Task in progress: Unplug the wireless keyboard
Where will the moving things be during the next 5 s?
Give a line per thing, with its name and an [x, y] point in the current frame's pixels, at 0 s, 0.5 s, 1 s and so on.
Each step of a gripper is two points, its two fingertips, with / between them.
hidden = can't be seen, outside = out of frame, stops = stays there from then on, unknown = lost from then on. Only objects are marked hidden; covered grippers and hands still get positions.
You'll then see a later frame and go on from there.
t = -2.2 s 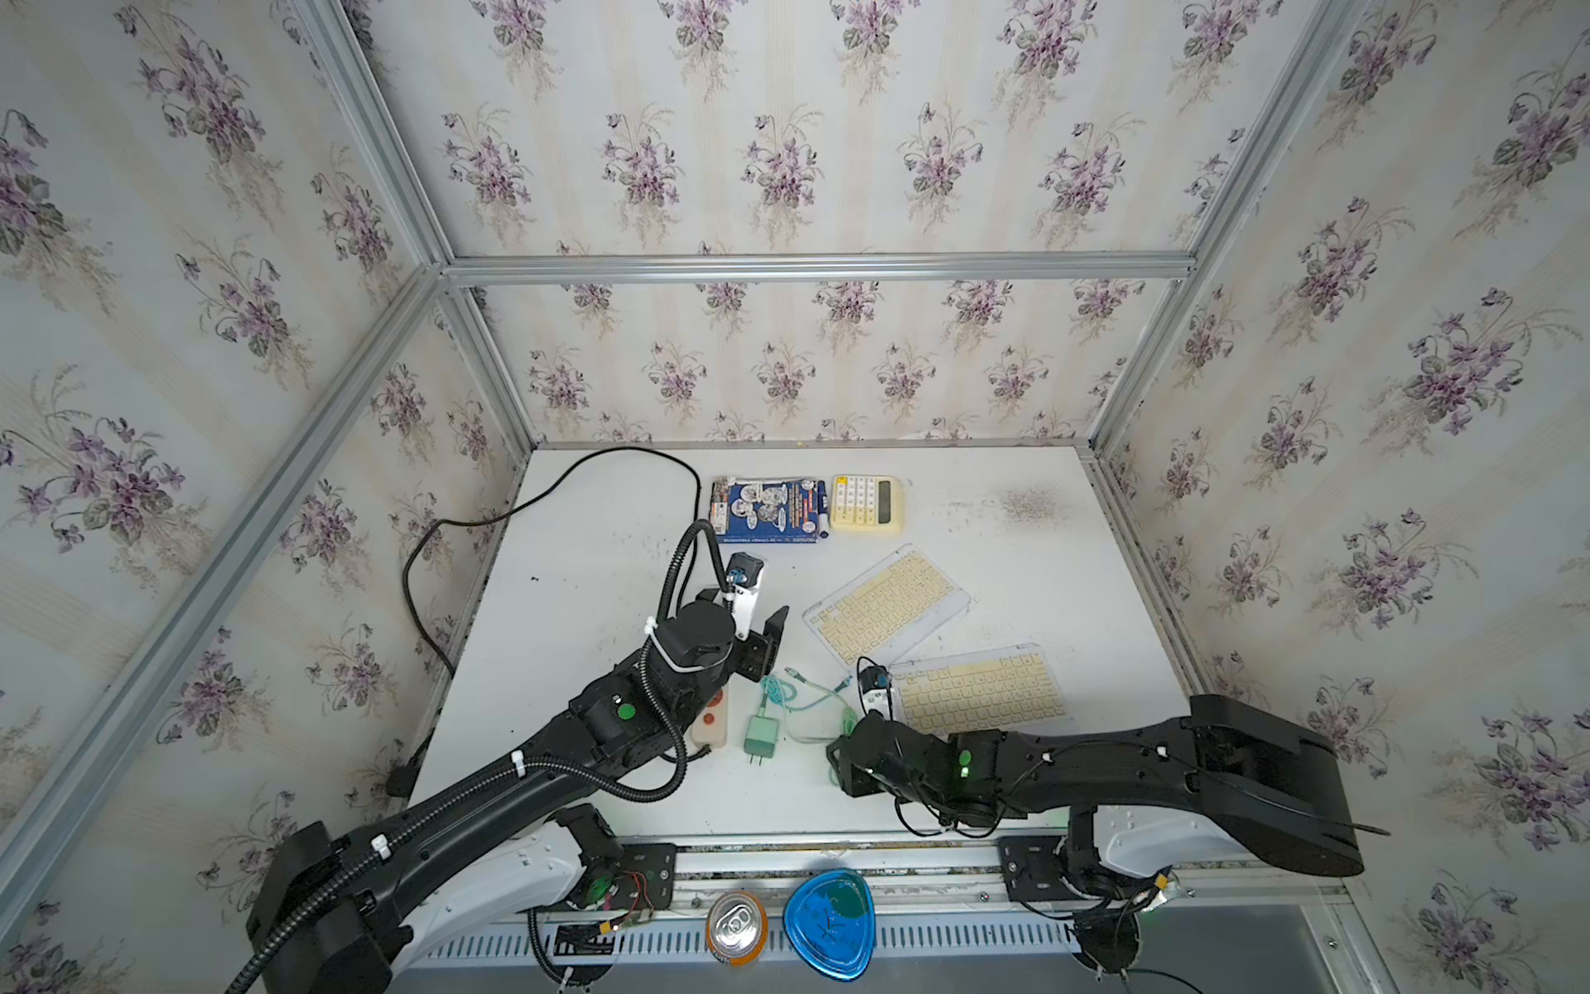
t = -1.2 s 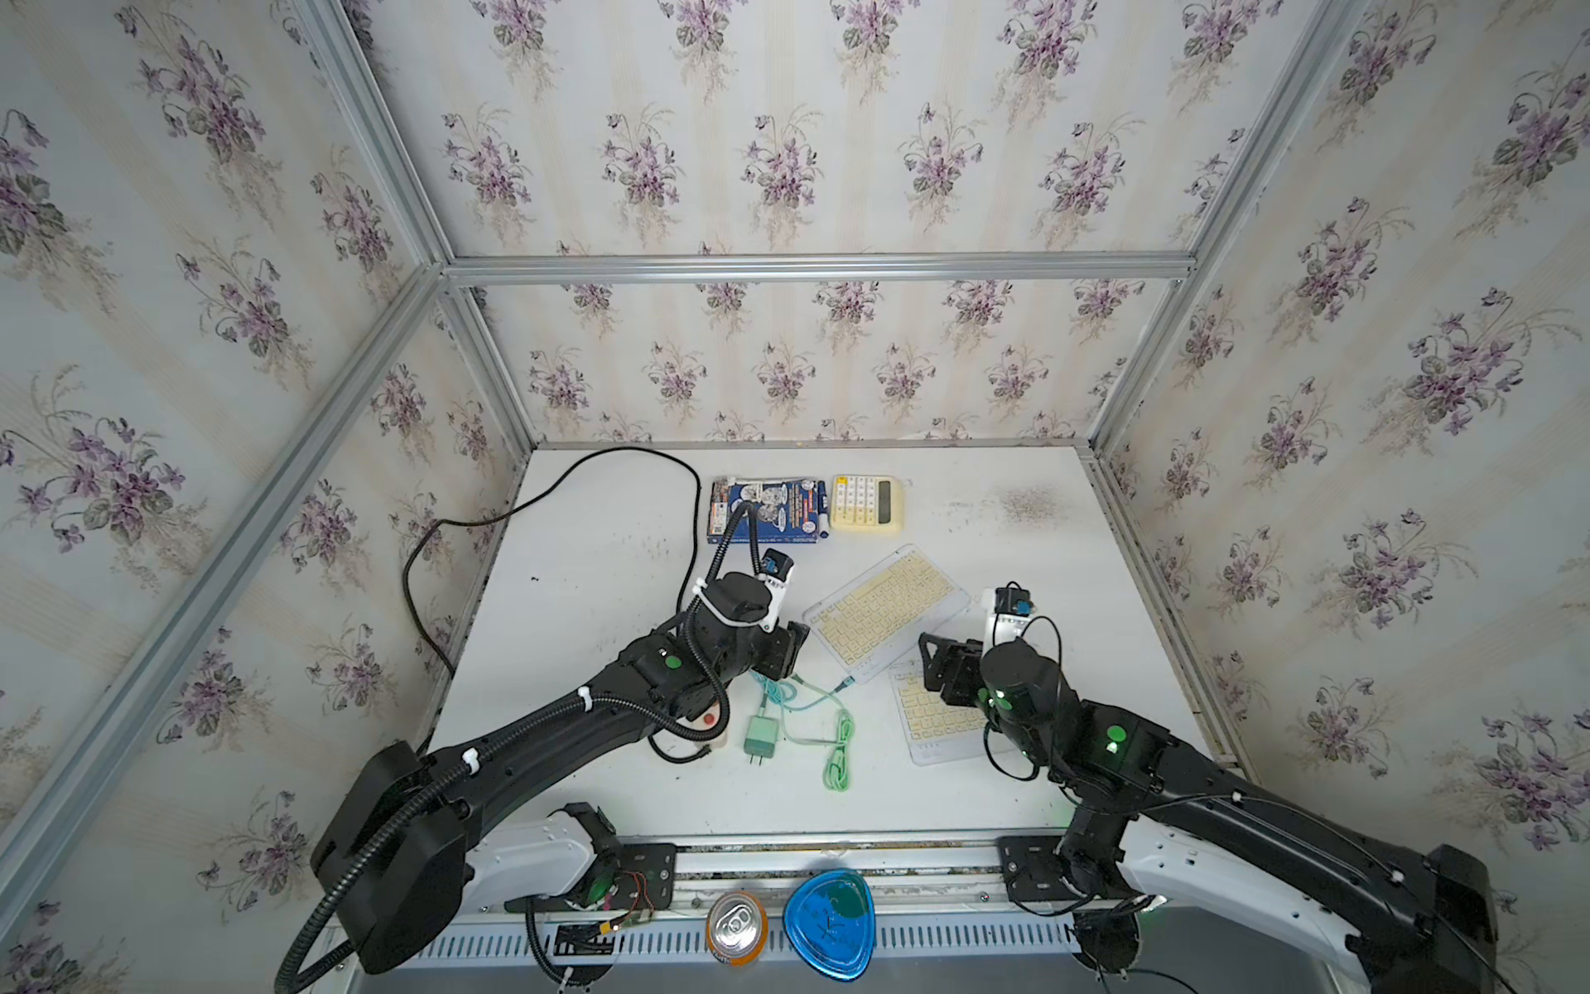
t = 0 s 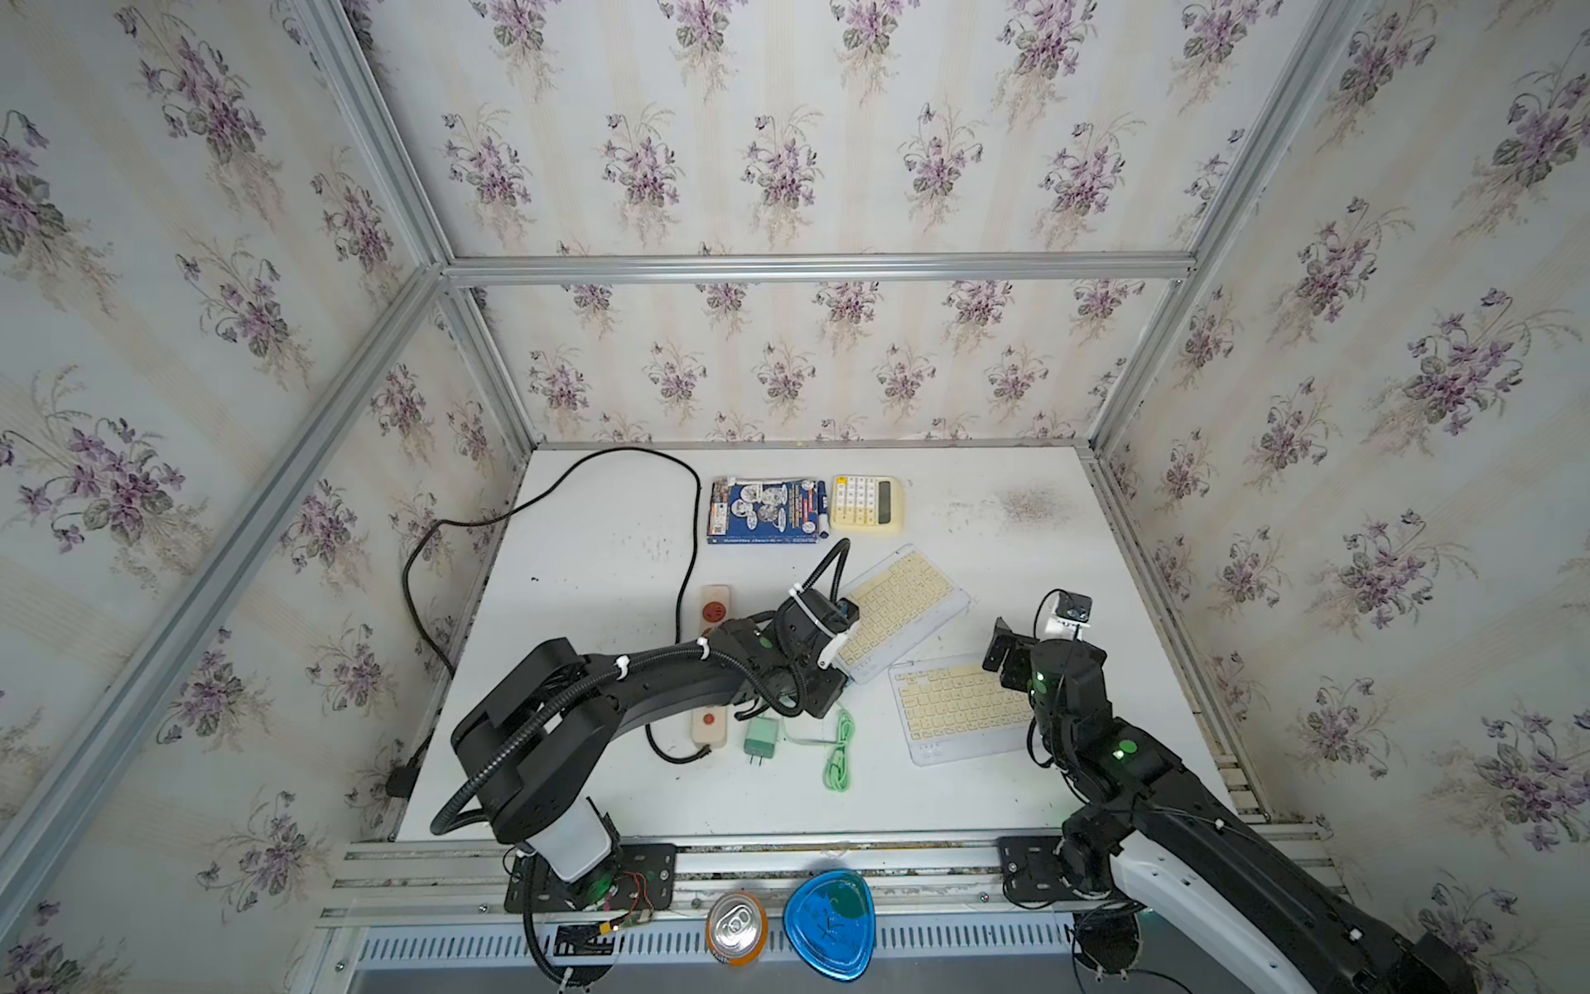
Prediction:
robot's right gripper: [998, 621]/[1064, 636] [994, 619]/[1060, 633] [994, 619]/[1060, 633] [994, 618]/[1060, 632] [996, 611]/[1059, 629] [941, 637]/[980, 667] [909, 625]/[931, 658] [883, 618]/[896, 646] [872, 614]/[873, 623] [876, 603]/[877, 606] [889, 596]/[889, 599]

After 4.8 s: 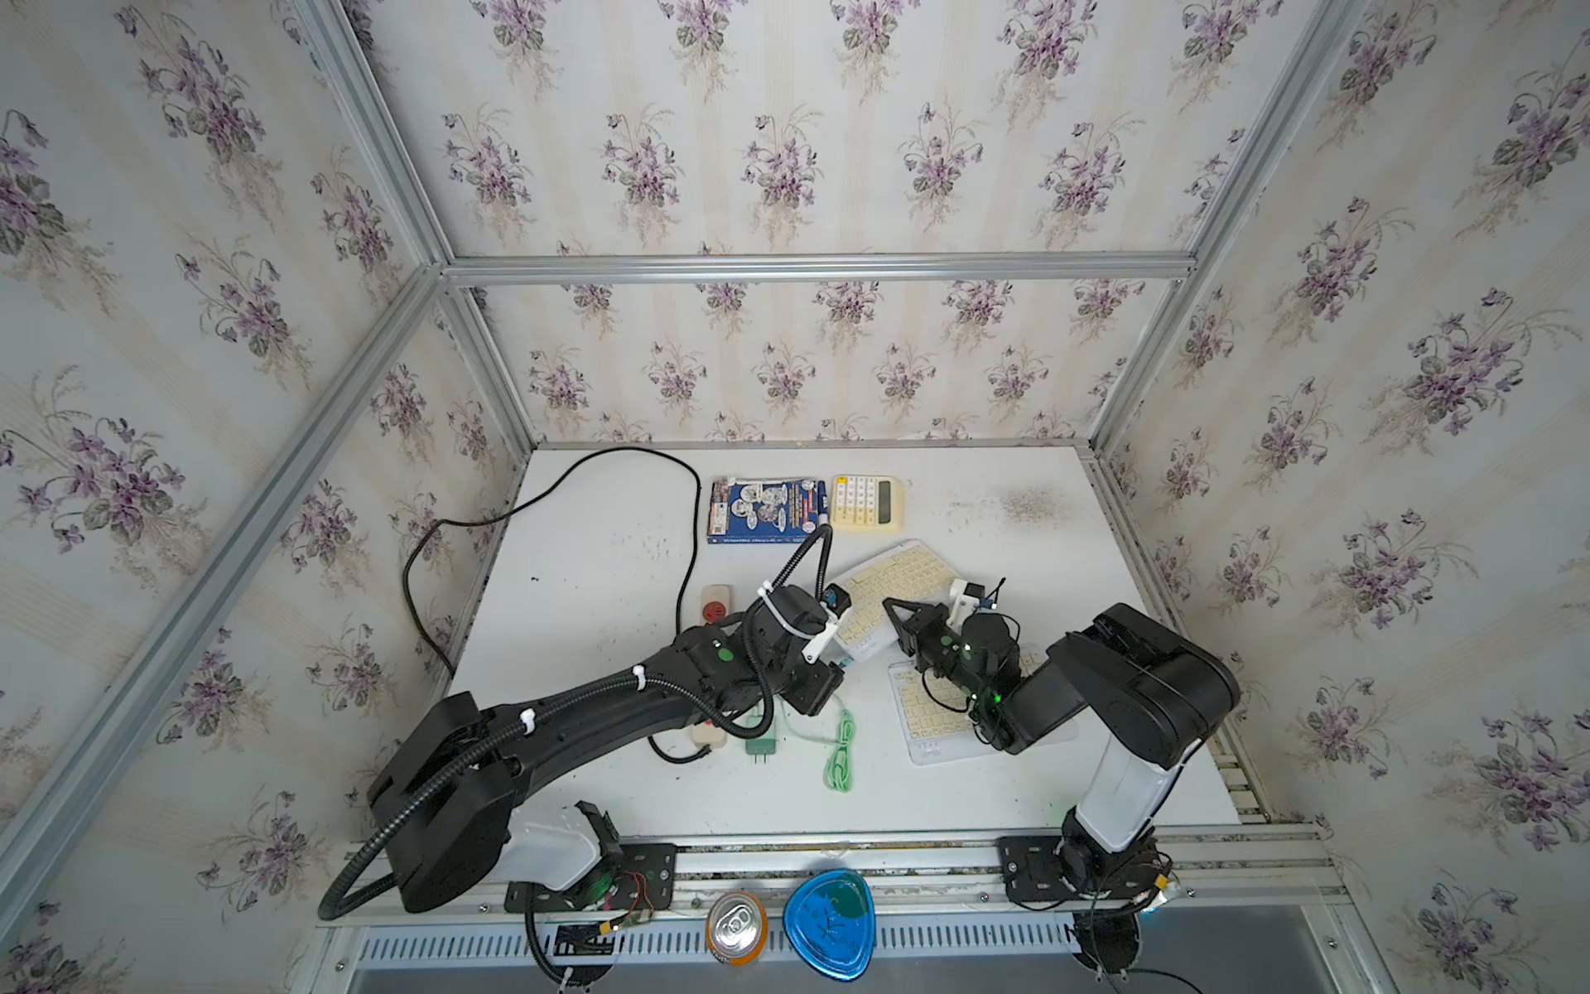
white keyboard with yellow keys: [889, 596] [912, 567] [910, 558] [903, 559] [898, 562] [937, 542] [941, 545] [922, 557] [932, 559] stops
robot's left gripper: [808, 654]/[839, 680] [810, 657]/[841, 688] [815, 656]/[848, 694] [797, 646]/[835, 685] [791, 626]/[829, 653] [808, 620]/[844, 652] [839, 644]/[872, 682] [854, 663]/[864, 676] [859, 676]/[861, 678] stops
robot's right gripper: [884, 603]/[884, 606] [904, 577]/[904, 579] [897, 577]/[899, 577] [891, 576]/[898, 574] [902, 574]/[904, 573] [940, 558]/[941, 558] [951, 554]/[951, 555] [927, 566]/[928, 567] [936, 569]/[937, 570] stops

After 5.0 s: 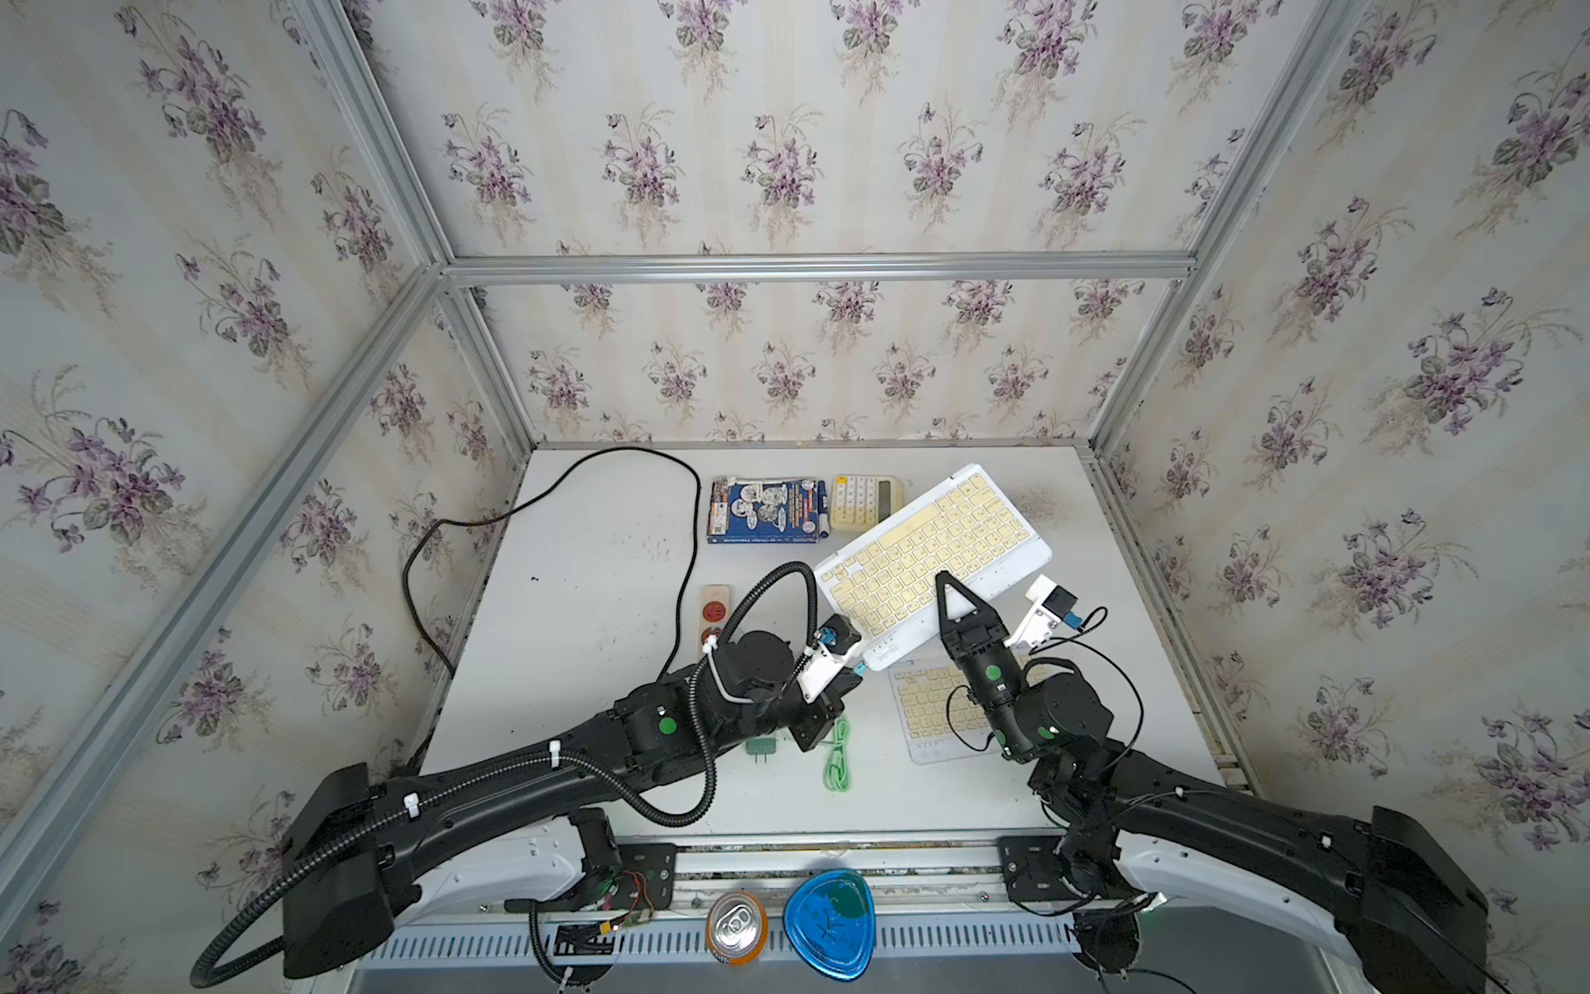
white keyboard with yellow keys: [932, 567] [961, 564] [981, 586] [966, 629] [951, 639] [937, 628] [928, 622] [922, 616] stops
robot's left gripper: [858, 677]/[859, 679] [858, 678]/[859, 680] [854, 675]/[855, 677] [845, 659]/[847, 661] [847, 665]/[849, 667] [847, 670]/[850, 673] [847, 671]/[857, 680] [834, 662]/[852, 679] [759, 625]/[799, 650] [655, 619]/[687, 612] [666, 637]/[679, 627]
robot's right gripper: [940, 574]/[941, 575] [964, 575]/[965, 577] [984, 592]/[985, 595] [974, 631]/[974, 635] [959, 643]/[959, 647] [940, 630]/[941, 653] [935, 613]/[939, 650] [925, 598]/[934, 641] [939, 592]/[956, 645] [809, 627]/[849, 629] [695, 685]/[742, 666]

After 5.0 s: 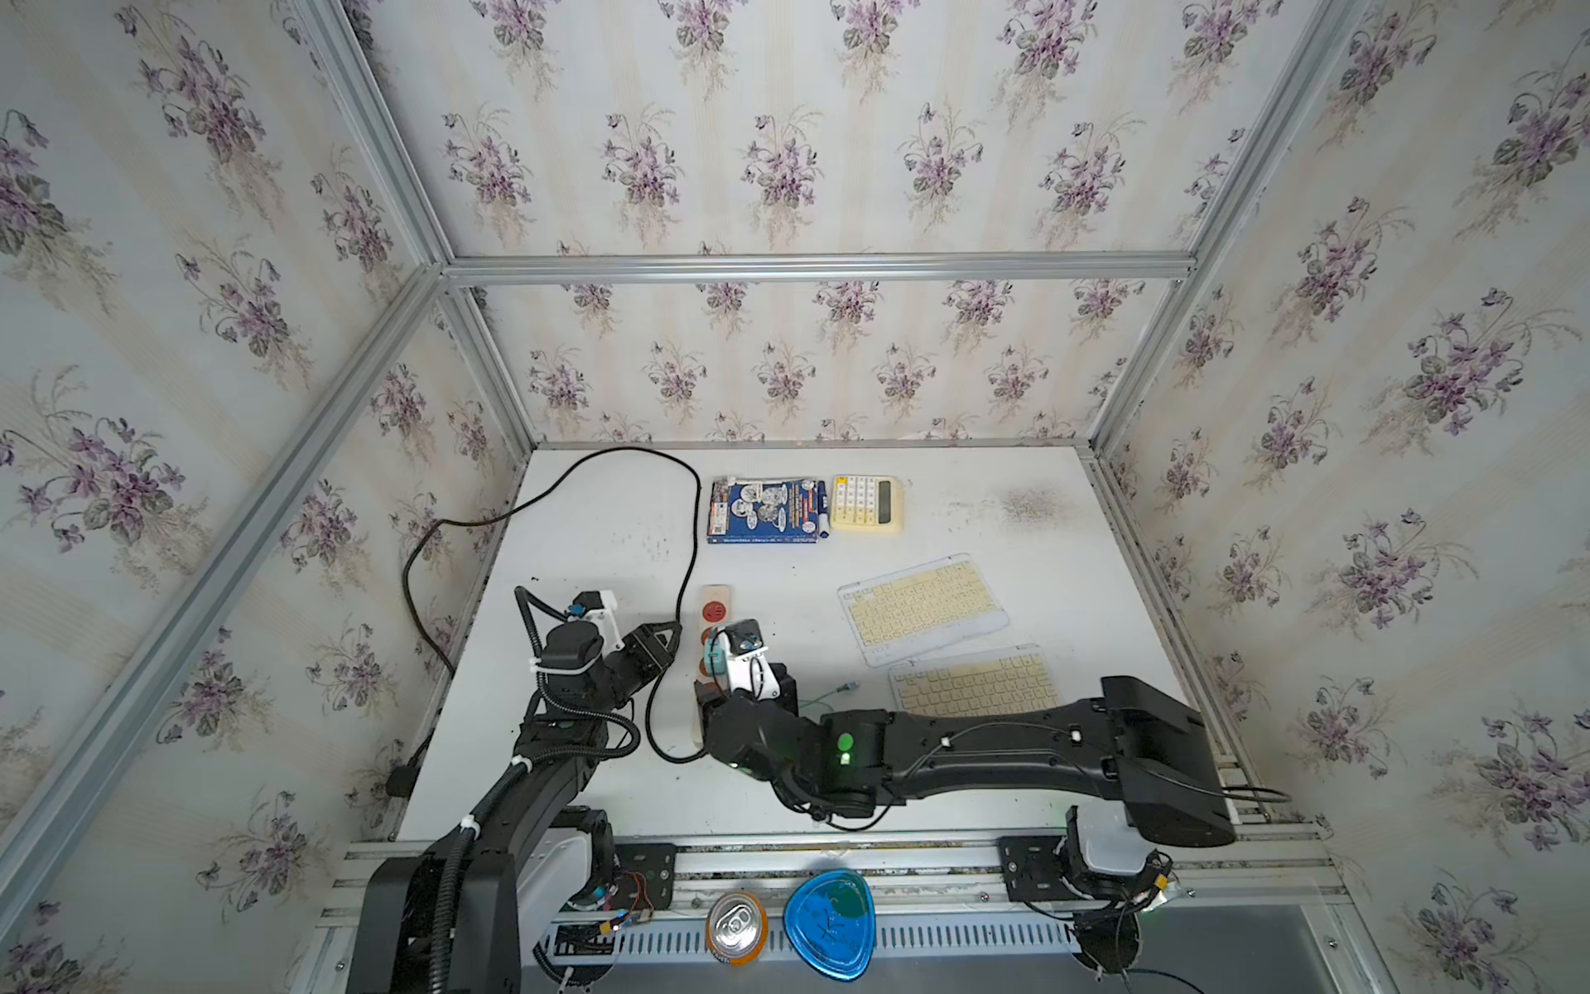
robot's left gripper: [666, 638]/[679, 627] [669, 631]/[680, 623] [665, 627]/[675, 620] [666, 631]/[676, 624] [709, 625]/[718, 620] [735, 626]/[739, 623] stops
robot's right gripper: [695, 685]/[742, 666] [701, 675]/[747, 659] [697, 670]/[735, 658] [725, 656]/[741, 653] [733, 656]/[750, 652] [729, 655]/[747, 652] [729, 656]/[747, 654] [727, 659]/[745, 656] stops

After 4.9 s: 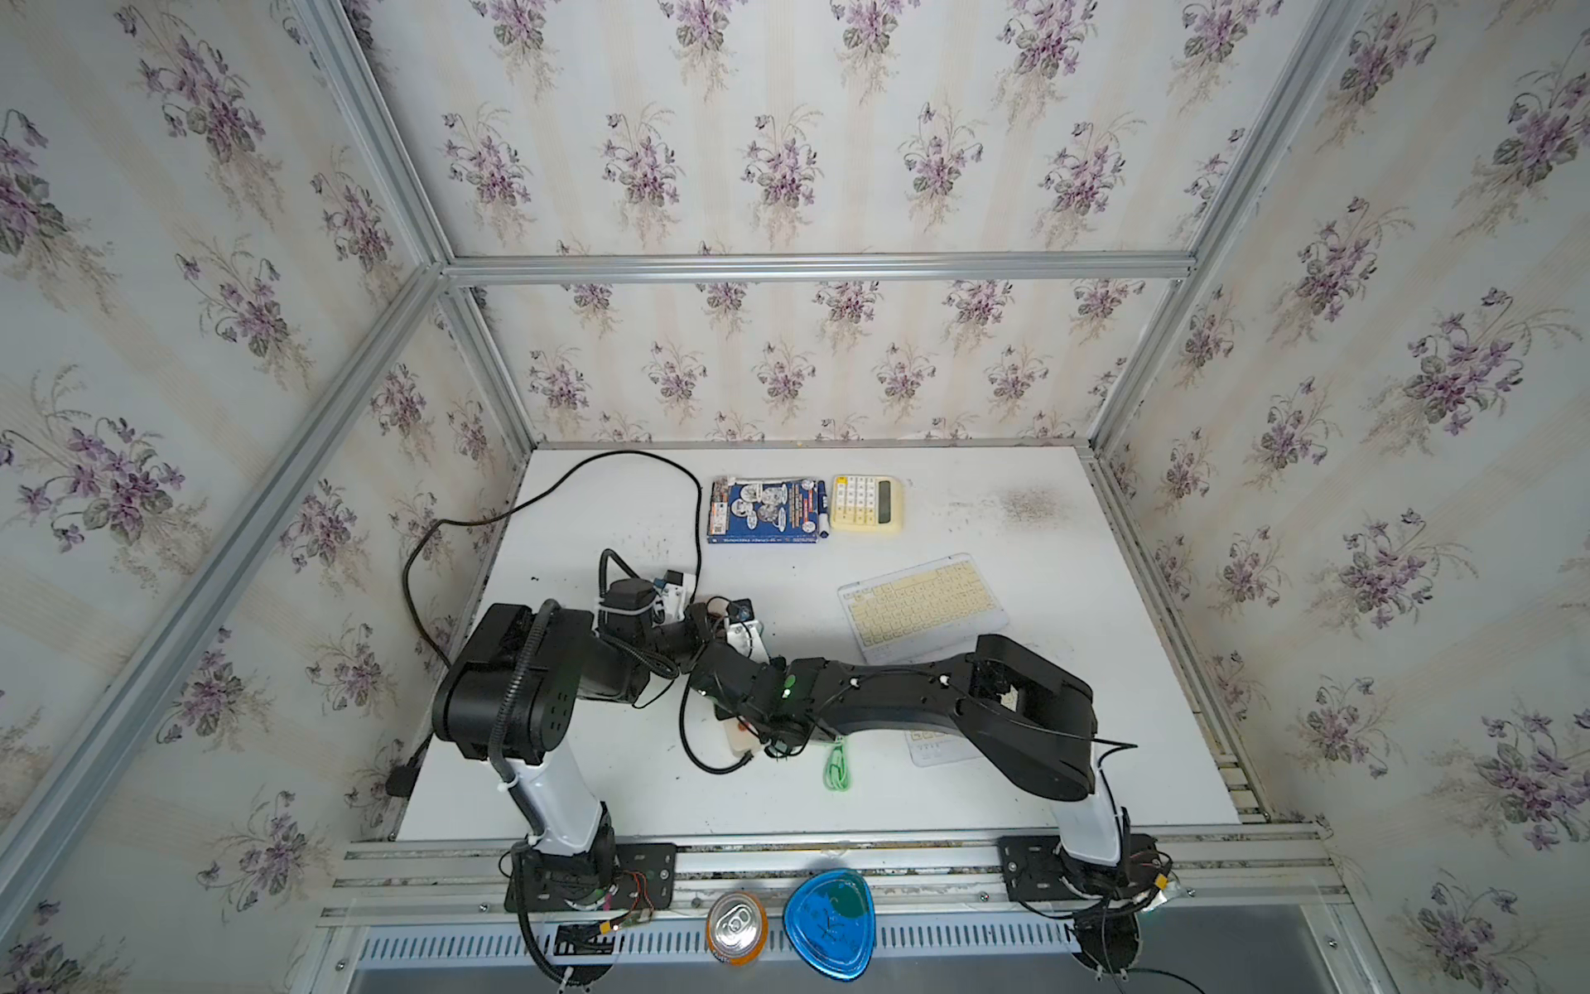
teal charger plug: hidden hidden hidden [820, 639] [793, 645] [765, 651] [768, 649] [768, 649] [765, 651] [764, 647] [760, 639]
robot's left gripper: [742, 636]/[742, 636] [739, 631]/[739, 631] [736, 630]/[736, 630] [735, 632]/[735, 632] [732, 630]/[733, 629] [719, 616]/[724, 616] [701, 613]/[708, 612] [699, 613]/[707, 612] [696, 612]/[704, 611] [677, 613]/[691, 611] [664, 612]/[680, 609]
robot's right gripper: [725, 668]/[743, 664] [715, 653]/[734, 649] [745, 642]/[764, 638] [812, 638]/[832, 638] [783, 654]/[800, 656] [748, 661]/[764, 664] [754, 655]/[773, 659] [755, 649]/[784, 655] [777, 645]/[798, 648] [757, 640]/[763, 639] [778, 650]/[782, 650]

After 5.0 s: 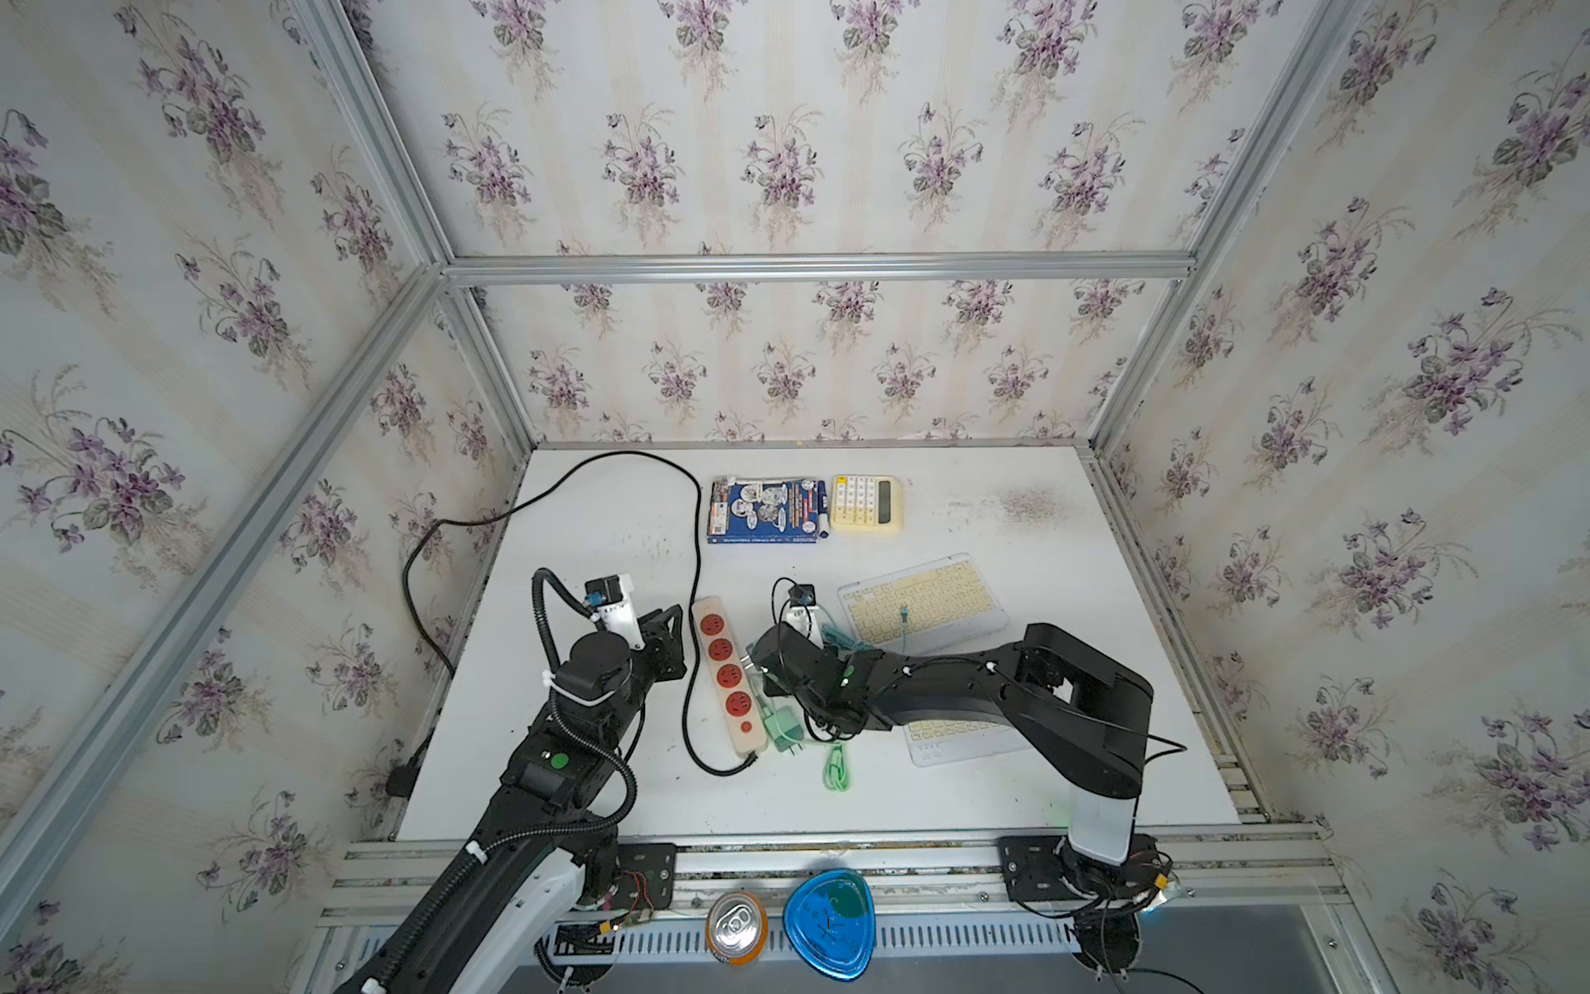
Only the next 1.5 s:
robot's left gripper: [664, 612]/[680, 609] [618, 615]/[669, 604] [554, 632]/[622, 610] [545, 622]/[609, 600]
robot's right gripper: [778, 650]/[782, 650] [779, 619]/[799, 618] [1017, 542]/[1055, 552] [1000, 584]/[1038, 582]

